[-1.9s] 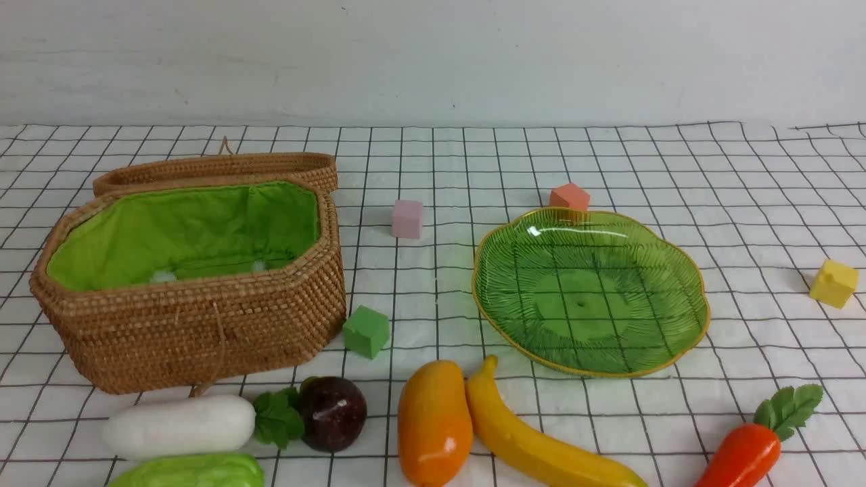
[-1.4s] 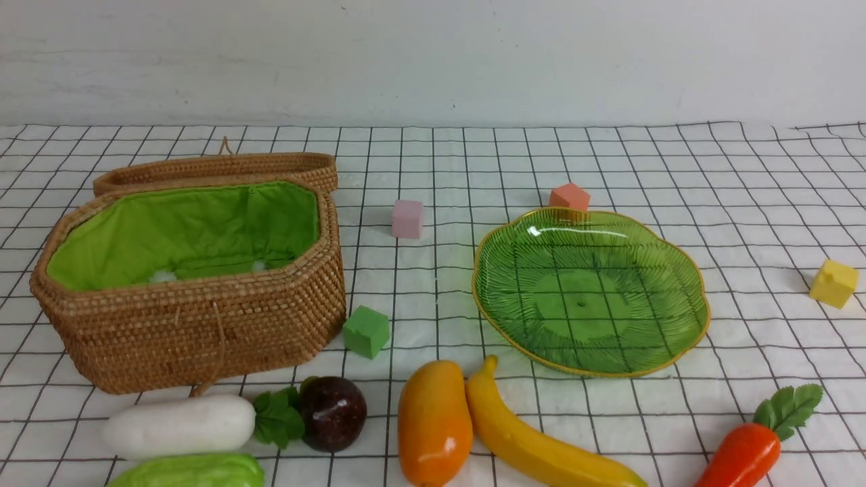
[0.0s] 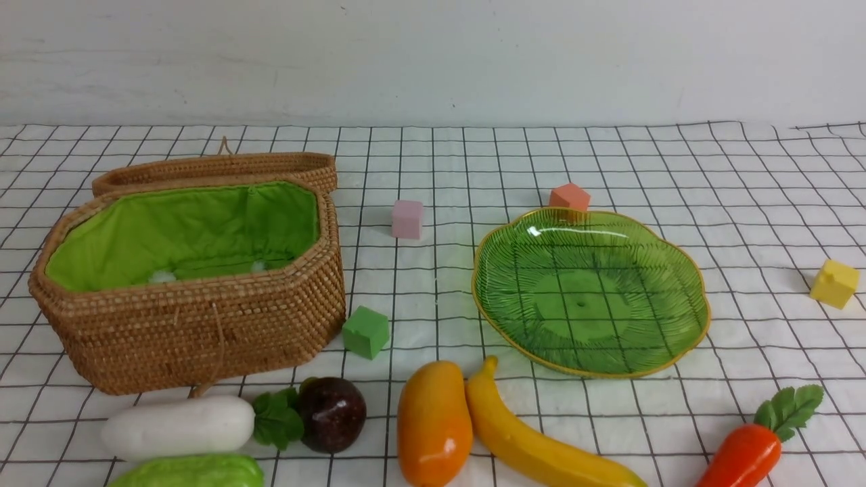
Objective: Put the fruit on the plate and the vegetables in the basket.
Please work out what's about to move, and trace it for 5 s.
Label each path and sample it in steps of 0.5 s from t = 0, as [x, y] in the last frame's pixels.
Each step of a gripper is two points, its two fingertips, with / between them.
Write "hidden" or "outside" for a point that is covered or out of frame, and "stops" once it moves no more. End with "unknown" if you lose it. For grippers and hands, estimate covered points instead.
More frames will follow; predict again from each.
green cucumber: [187, 478] [187, 478] [187, 478] [187, 478] [189, 478] [203, 481] [196, 476] [119, 322] [152, 198] [199, 277] [199, 277]
robot's left gripper: outside outside [35, 420]/[71, 429] [149, 436]/outside [185, 456]/outside outside outside [106, 307]/[129, 350] [150, 169]/[171, 208] [132, 179]/[186, 235] [78, 305]/[119, 363]

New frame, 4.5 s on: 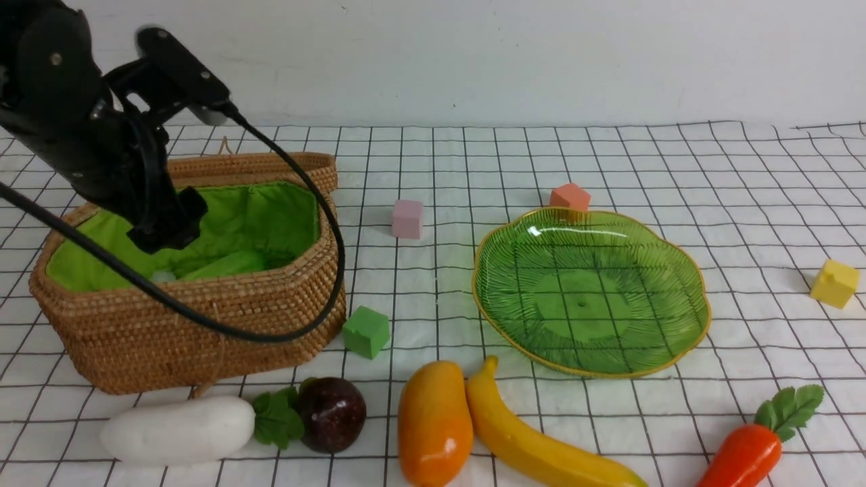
white radish with green leaves: [196, 426] [196, 424] [196, 421] [184, 405] [152, 368] [175, 260] hidden hidden hidden hidden hidden
dark purple mangosteen: [329, 414] [329, 414] [329, 414] [328, 414] [327, 415] [325, 416] [302, 421] [290, 422] [294, 421] [291, 422] [299, 403]
robot's left gripper: [132, 179]/[186, 235] [78, 305]/[119, 363] [147, 351]/[171, 411] [170, 409]/[188, 457] [117, 398]/[136, 447] [93, 156]/[122, 212] [147, 204]/[185, 262] [61, 286]/[130, 296] [178, 427]/[247, 413] [247, 418]/[327, 414] [293, 416]/[306, 416]

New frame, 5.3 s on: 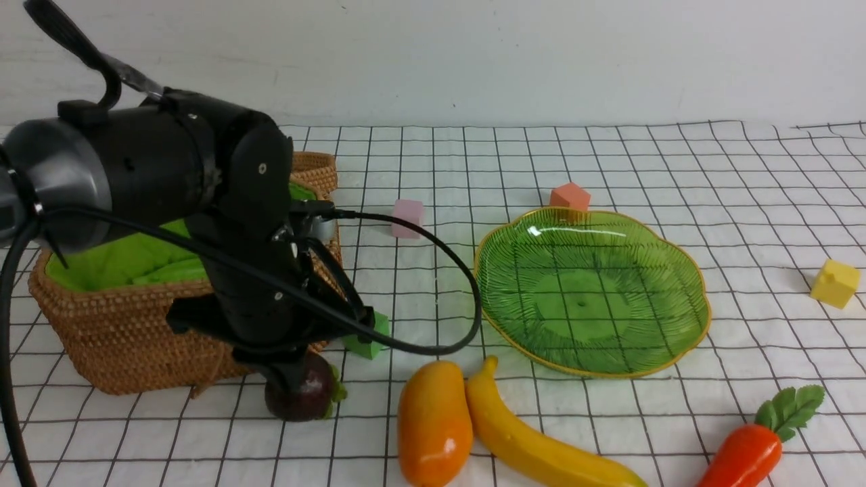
dark purple mangosteen: [303, 387] [303, 383] [302, 381] [316, 380] [409, 332] [521, 275] [549, 274] [551, 279] stops
orange mango: [434, 423] [434, 423] [434, 423] [434, 423] [434, 423] [434, 423] [434, 423] [434, 423] [434, 423] [469, 377] [509, 323]
robot's left gripper: [290, 380]/[293, 380] [266, 361]/[337, 374] [280, 391]/[330, 402] [265, 394]/[317, 405] [365, 375]/[417, 378] [532, 273]/[581, 272] [524, 296]/[577, 292] [484, 277]/[550, 280] [360, 240]/[439, 241] [388, 409]/[455, 404] [392, 430]/[454, 430]

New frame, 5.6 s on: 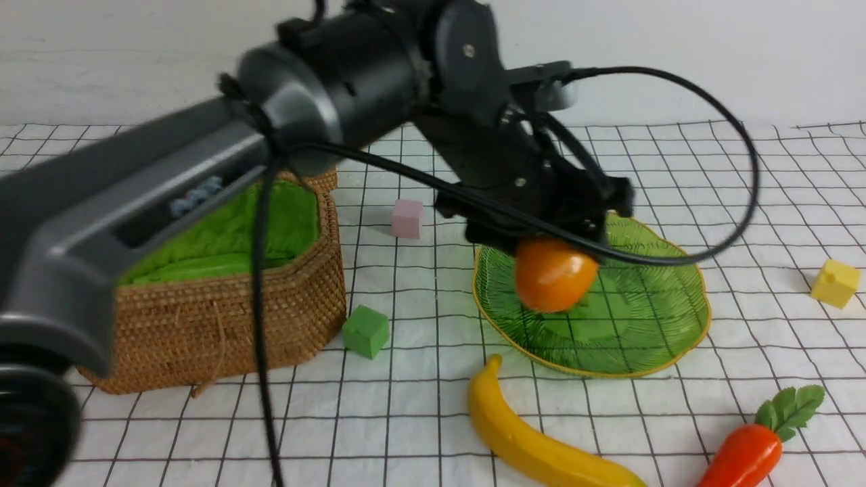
orange mango: [555, 262] [591, 275] [623, 277] stops
robot's left gripper: [539, 254]/[605, 256] [617, 281]/[683, 295] [556, 214]/[612, 238] outside [121, 404]/[121, 404] [106, 420]/[106, 420] [78, 290]/[78, 290] outside outside stops

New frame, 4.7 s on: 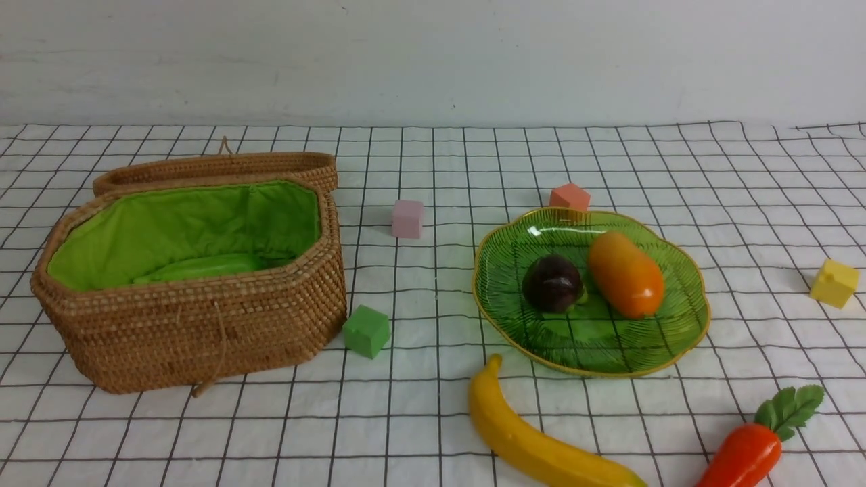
orange carrot with green leaves: [751, 449] [751, 449] [751, 449] [751, 449] [751, 449] [747, 413] [511, 138] [403, 179] [295, 220] [257, 230] [260, 226]
robot's right gripper: outside outside outside [809, 390]/[859, 400] [714, 411]/[783, 451] [710, 395]/[759, 418] [476, 98]/[514, 125] [245, 106]/[285, 132] [210, 157]/[278, 175] [234, 238]/[283, 187] [499, 379]/[530, 328]

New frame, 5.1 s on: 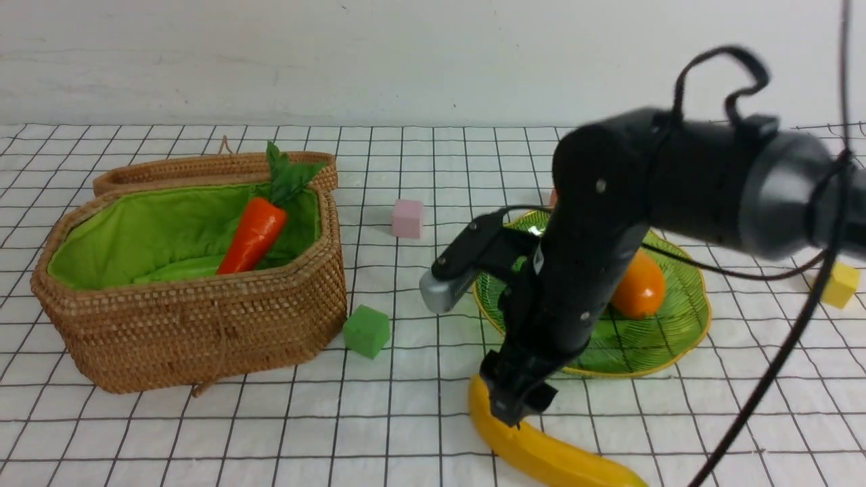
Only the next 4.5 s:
yellow banana: [539, 444] [537, 448] [574, 246] [569, 301] [567, 323] stops
robot's right gripper: [500, 416]/[530, 366] [478, 464]/[497, 441] [515, 234]/[540, 224] [504, 281]/[536, 270] [589, 160]/[637, 153] [862, 180]/[862, 180] outside outside outside outside

